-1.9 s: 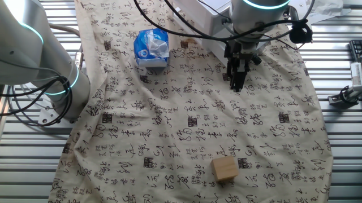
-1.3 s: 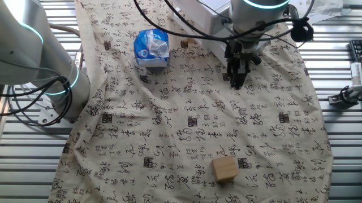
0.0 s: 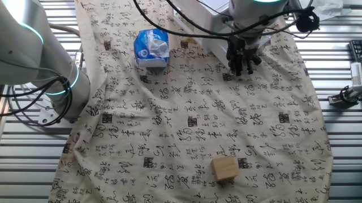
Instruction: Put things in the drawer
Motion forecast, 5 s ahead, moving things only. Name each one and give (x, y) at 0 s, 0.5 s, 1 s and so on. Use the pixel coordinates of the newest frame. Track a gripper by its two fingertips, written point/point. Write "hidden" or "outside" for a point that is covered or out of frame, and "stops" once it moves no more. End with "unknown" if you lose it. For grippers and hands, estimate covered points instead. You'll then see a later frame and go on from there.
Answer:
gripper: (232, 72)/(232, 72) (233, 72)/(233, 72) (235, 72)/(235, 72) (235, 72)/(235, 72) (236, 71)/(236, 71) (236, 70)/(236, 70) (237, 70)/(237, 70) (235, 85)/(235, 85) (233, 108)/(233, 108) (230, 125)/(230, 125) (226, 136)/(226, 136)

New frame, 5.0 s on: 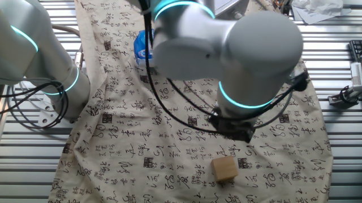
gripper: (226, 136)/(226, 136) (222, 143)/(222, 143) (221, 146)/(221, 146) (218, 147)/(218, 147) (217, 148)/(217, 148) (216, 148)/(216, 148) (217, 148)/(217, 148) (216, 148)/(216, 148) (216, 148)/(216, 148) (217, 149)/(217, 149) (222, 159)/(222, 159)

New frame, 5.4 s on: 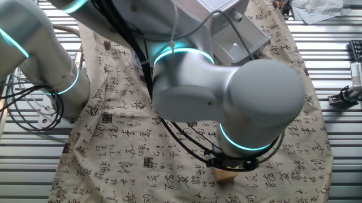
gripper: (223, 164)/(223, 164) (227, 166)/(227, 166) (228, 163)/(228, 163) (228, 165)/(228, 165) (229, 165)/(229, 165) (227, 165)/(230, 165) (221, 167)/(235, 163) (213, 170)/(245, 162) (209, 169)/(241, 162) (204, 172)/(235, 165) (205, 171)/(233, 166)

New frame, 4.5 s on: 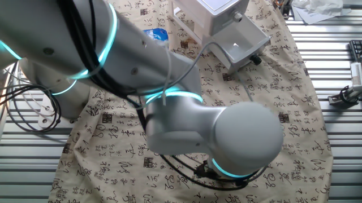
wooden cube: hidden hidden hidden (231, 157) (234, 147) (234, 145) (233, 144) (233, 144) (234, 144) (237, 137) (243, 118)
gripper: (204, 172)/(235, 165) (205, 171)/(233, 166) (211, 169)/(229, 166) (219, 158)/(238, 156) (225, 143)/(244, 147) (226, 138)/(244, 146) (227, 135)/(243, 147) (227, 135)/(243, 147) (227, 135)/(243, 147) (230, 131)/(245, 144) (238, 110)/(253, 123)

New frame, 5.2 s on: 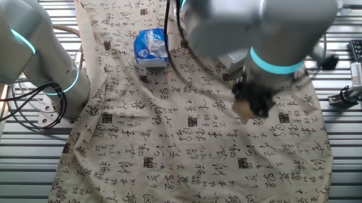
wooden cube: (245, 109) (250, 79) (248, 64) (243, 55) (242, 54) (242, 54) (242, 54) (243, 54) (242, 53) (245, 45) (247, 40)
gripper: (239, 100)/(253, 114) (246, 73)/(260, 86) (244, 55)/(256, 68) (239, 47)/(251, 60) (238, 46)/(250, 59) (238, 46)/(250, 58) (238, 46)/(250, 58) (237, 47)/(251, 57) (236, 47)/(250, 57) (240, 38)/(254, 49) (240, 33)/(254, 44)

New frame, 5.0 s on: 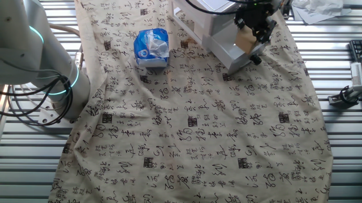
gripper: (241, 33)/(254, 44) (239, 33)/(255, 41) (239, 33)/(256, 37) (239, 33)/(257, 35) (239, 34)/(257, 34) (240, 36)/(257, 35) (240, 36)/(257, 34) (239, 36)/(256, 33) (239, 36)/(255, 32) (236, 38)/(252, 33) (235, 38)/(251, 34)

